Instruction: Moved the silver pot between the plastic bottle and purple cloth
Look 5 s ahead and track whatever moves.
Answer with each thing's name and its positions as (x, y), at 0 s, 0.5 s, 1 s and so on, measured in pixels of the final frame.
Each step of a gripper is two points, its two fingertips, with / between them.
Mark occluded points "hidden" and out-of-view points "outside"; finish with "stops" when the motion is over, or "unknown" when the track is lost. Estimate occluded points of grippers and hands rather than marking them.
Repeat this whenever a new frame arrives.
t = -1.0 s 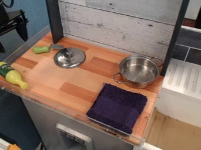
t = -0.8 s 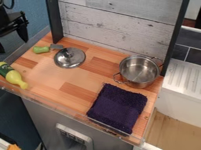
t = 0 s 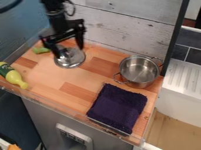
silver pot: (139, 71) (139, 71) (139, 71) (138, 70) (133, 64) (121, 50) (92, 48) (68, 63) (60, 80) (61, 83) (63, 86)
black robot gripper: (58, 58)/(81, 49) (93, 65)/(117, 59) (105, 73)/(128, 69) (112, 75)/(126, 74) (113, 71)/(118, 69) (101, 60)/(107, 57) (72, 58)/(77, 55) (47, 73)/(53, 71) (40, 90)/(46, 88) (38, 86)/(52, 83) (36, 82)/(57, 78)

